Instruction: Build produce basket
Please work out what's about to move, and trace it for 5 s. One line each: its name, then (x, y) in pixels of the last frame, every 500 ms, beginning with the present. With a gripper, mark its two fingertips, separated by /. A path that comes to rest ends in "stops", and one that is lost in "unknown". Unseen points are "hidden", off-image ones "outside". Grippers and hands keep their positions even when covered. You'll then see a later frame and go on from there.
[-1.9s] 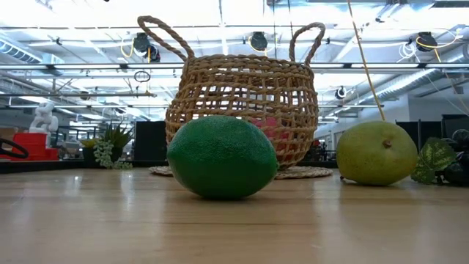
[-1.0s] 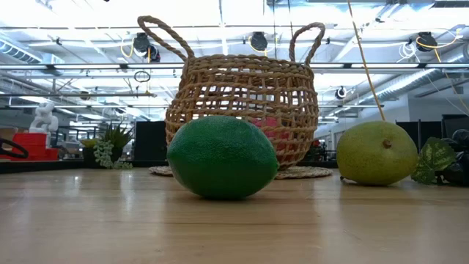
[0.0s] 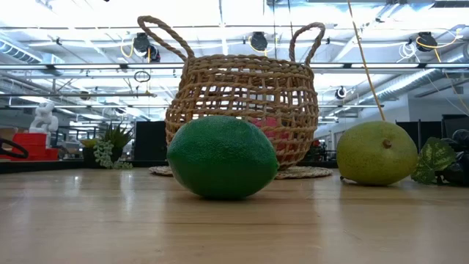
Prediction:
red bell pepper: hidden hidden hidden (250, 33) (237, 56) (235, 83) (235, 90) hidden hidden hidden hidden
robot's right gripper: outside outside outside/(266, 4) (248, 23)/(258, 31) (238, 48)/(244, 49) (234, 80)/(239, 73) (233, 86)/(237, 76) (238, 87)/(243, 70) (228, 35)/(238, 26) outside outside

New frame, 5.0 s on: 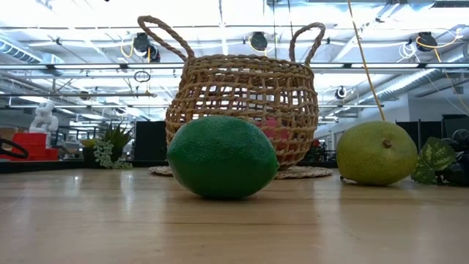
green lime: (222, 157) (222, 157) (222, 157) (222, 157) (222, 157) (222, 157) (222, 157) (223, 157) (224, 156) (232, 134) (199, 0)
robot's left gripper: outside outside outside outside outside outside (173, 17)/(168, 10) (220, 88)/(196, 69) (230, 142)/(210, 146) (236, 149)/(217, 151) (219, 32)/outside
robot's right gripper: outside outside outside/(273, 28) outside/(270, 37) outside/(273, 32) outside/(276, 28) outside/(289, 26) stops

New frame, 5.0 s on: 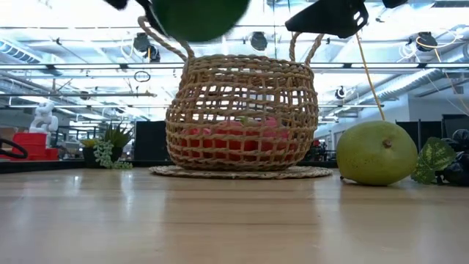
robot's left gripper: (219, 32)/outside outside outside outside outside outside outside outside outside stops
robot's right gripper: outside/(290, 29) outside outside outside outside outside outside outside outside outside outside

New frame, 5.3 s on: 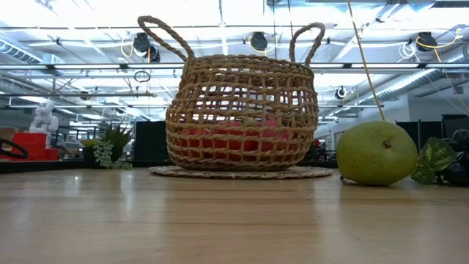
green lime: hidden hidden (223, 12) (232, 53) (218, 85) (198, 114) (194, 120) stops
robot's left gripper: outside outside (215, 10)/(223, 0) (230, 60)/(242, 59) (236, 71)/(244, 71) (229, 74)/(241, 76) (219, 2)/outside outside outside outside outside
robot's right gripper: outside outside outside outside outside outside outside outside outside (344, 59)/(347, 63) (355, 101)/(358, 98)

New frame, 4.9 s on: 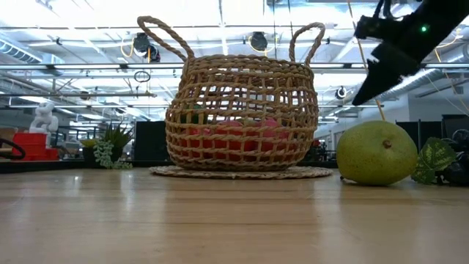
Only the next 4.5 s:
yellow-green mango: (377, 153) (377, 153) (358, 153) (346, 152) (335, 152) (331, 152) (313, 151) (333, 152) (330, 152) (319, 150)
robot's left gripper: outside outside outside outside outside outside outside outside (252, 115)/(253, 121) (270, 139)/(278, 145)
robot's right gripper: (353, 96)/(358, 92) (376, 88)/(366, 102) (408, 96)/(393, 126) (377, 124)/(357, 130) (351, 99)/(334, 121) (328, 85)/(313, 102) (318, 80)/(306, 89) (325, 68)/(313, 85) (361, 115)/(350, 124) (364, 107)/(346, 133)

